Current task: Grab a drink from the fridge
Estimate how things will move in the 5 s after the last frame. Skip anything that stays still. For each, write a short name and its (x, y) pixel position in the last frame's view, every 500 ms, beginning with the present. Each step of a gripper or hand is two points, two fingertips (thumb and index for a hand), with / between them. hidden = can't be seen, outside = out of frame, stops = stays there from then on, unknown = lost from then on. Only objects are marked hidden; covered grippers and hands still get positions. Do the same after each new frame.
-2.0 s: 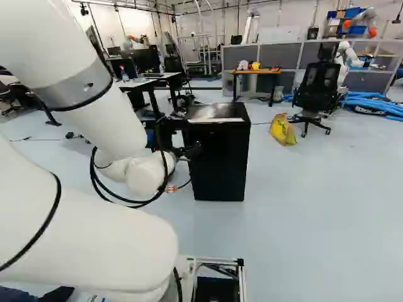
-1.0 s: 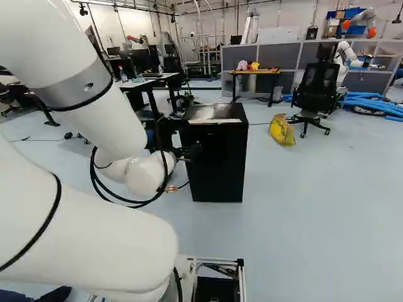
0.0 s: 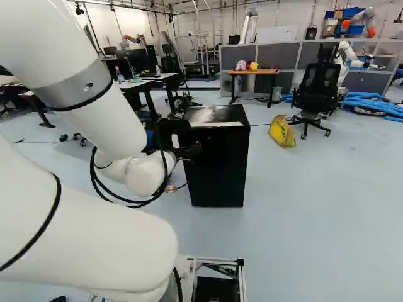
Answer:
black mini fridge door: (216, 168) (218, 170) (219, 173) (221, 175) stops
black gripper with orange fingertips: (177, 142)/(201, 144) (177, 142)/(201, 144) (177, 142)/(201, 144) (177, 142)/(201, 144) (177, 142)/(201, 144) (175, 141)/(199, 143) (171, 139)/(196, 142) (166, 138)/(192, 143) (162, 139)/(188, 145) (157, 139)/(183, 145) (154, 137)/(179, 142)

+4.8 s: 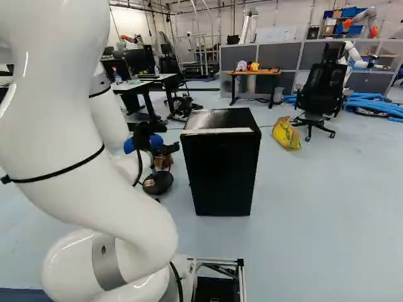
black gripper with orange fingertips: (154, 137)/(179, 143) (154, 137)/(179, 141) (162, 138)/(185, 144) (170, 140)/(191, 147) (174, 141)/(192, 149) (176, 138)/(193, 147) (178, 137)/(194, 147) (180, 137)/(196, 147) stops

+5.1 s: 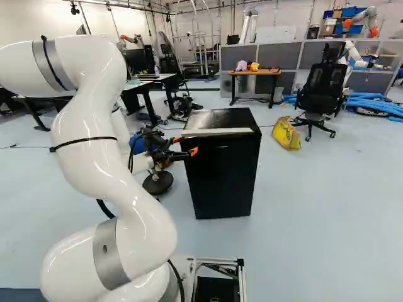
black mini fridge door: (222, 178) (222, 180) (222, 180) (222, 182) (222, 183) (223, 187) (225, 191) (229, 196) (234, 199) (239, 203) (243, 204)
black gripper with orange fingertips: (182, 138)/(198, 150) (181, 141)/(196, 152) (182, 141)/(198, 153) (184, 143)/(199, 156) (186, 146)/(201, 161) (189, 153)/(203, 168) (194, 159)/(207, 177) (201, 166)/(213, 186) (212, 174)/(219, 197) (222, 179)/(222, 208) (233, 180)/(226, 212)

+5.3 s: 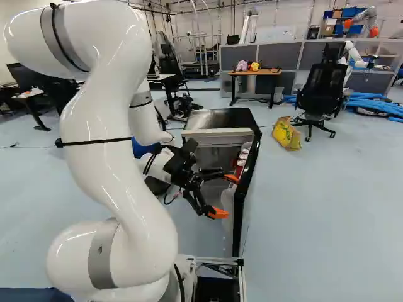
black mini fridge door: (245, 205) (250, 206) (256, 207) (259, 207) (268, 207) (281, 205) (287, 202) stops
black gripper with orange fingertips: (239, 181)/(229, 215) (251, 179)/(235, 211) (258, 176)/(240, 206) (261, 170)/(242, 197) (270, 164)/(251, 190) (283, 162)/(261, 186) (289, 160)/(268, 184) (285, 156)/(271, 183) (280, 152)/(273, 180) (272, 146)/(274, 172) (264, 141)/(275, 165)

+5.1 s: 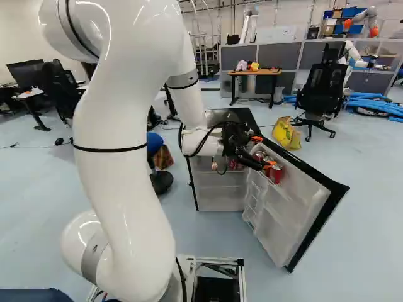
black gripper with orange fingertips: (263, 140)/(275, 163) (246, 140)/(264, 164) (229, 144)/(252, 161) (222, 146)/(245, 159) (219, 148)/(240, 157) (217, 152)/(239, 160) (215, 155)/(236, 161) (213, 157)/(234, 162) (212, 158)/(233, 163) (212, 160)/(233, 164) (215, 160)/(234, 164)

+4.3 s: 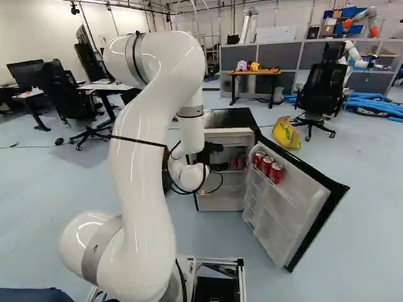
black gripper with orange fingertips: (212, 159)/(232, 164) (214, 160)/(233, 164) (216, 161)/(234, 165) (218, 162)/(236, 166) (220, 162)/(237, 165) (222, 161)/(238, 165) (223, 160)/(240, 164) (224, 159)/(240, 163) stops
human hand: outside outside outside outside outside outside outside (2, 293)/(11, 298) (2, 283)/(14, 289) (2, 278)/(16, 284) (2, 278)/(16, 284)

